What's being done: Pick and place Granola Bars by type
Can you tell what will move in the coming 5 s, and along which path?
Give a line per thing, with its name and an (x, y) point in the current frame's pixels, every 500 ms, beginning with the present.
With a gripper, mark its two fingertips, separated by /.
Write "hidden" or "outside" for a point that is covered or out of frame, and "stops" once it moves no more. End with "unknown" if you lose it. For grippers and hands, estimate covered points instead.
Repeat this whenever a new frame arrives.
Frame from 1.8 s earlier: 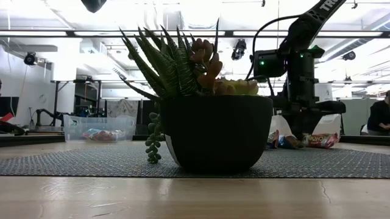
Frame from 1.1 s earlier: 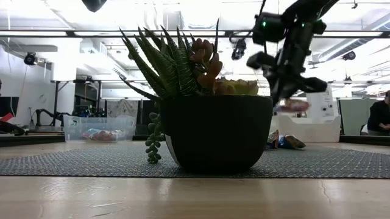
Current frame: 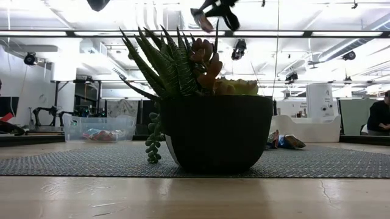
robot's right gripper: (195, 14)/(196, 17) outside outside outside outside outside stops

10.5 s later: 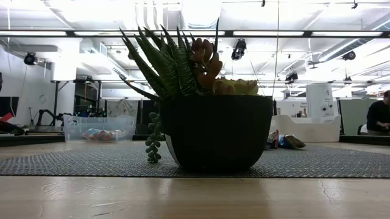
red Chewy granola bar: hidden hidden hidden (128, 12) (121, 23) (114, 43) (105, 72) (94, 110) (74, 134) (66, 137) (66, 137)
robot's left gripper: outside outside outside (128, 18)/(130, 18) (119, 34)/(121, 33) (106, 53)/(109, 53) (99, 74)/(101, 74) (89, 103)/(92, 103) (98, 101)/(100, 101) (110, 82)/(112, 81) (118, 65)/(119, 63)

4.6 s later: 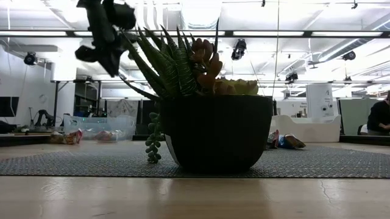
robot's left gripper: (113, 76)/(115, 76) (117, 63)/(118, 62) (99, 67)/(99, 66) (82, 88)/(81, 88) (74, 105)/(73, 106) (94, 105)/(93, 105) (98, 105)/(94, 107) (83, 116)/(71, 118) (82, 125)/(70, 126) (80, 131)/(69, 132) (77, 138)/(66, 138)

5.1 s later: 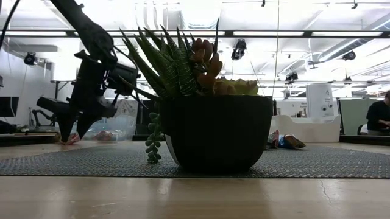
red Chewy granola bar: (67, 139) (67, 132) (75, 122) (93, 106) (104, 94) (104, 99) (103, 106) (102, 116) (101, 127) (101, 131) (101, 131)
robot's left gripper: (77, 139)/(65, 139) (69, 137)/(66, 137) (86, 114)/(84, 114) (120, 86)/(120, 86) (116, 86)/(117, 86) (115, 90)/(116, 90) (114, 96)/(116, 96) (105, 104)/(110, 104) (107, 103)/(112, 102) (129, 77)/(129, 77) (159, 24)/(159, 24)

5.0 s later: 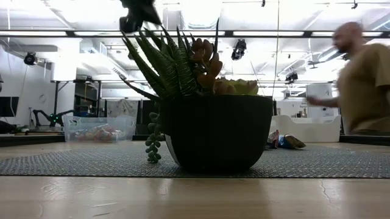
robot's left gripper: (159, 24)/(159, 24) outside outside outside outside outside outside stops
robot's right gripper: outside outside/(239, 3) (255, 41)/(268, 46) (268, 92)/(285, 93) (273, 118)/(290, 119) (273, 131)/(291, 133) (267, 138)/(285, 140) (272, 140)/(290, 141) (273, 141)/(291, 141) (269, 140)/(284, 141) (275, 142)/(281, 142)

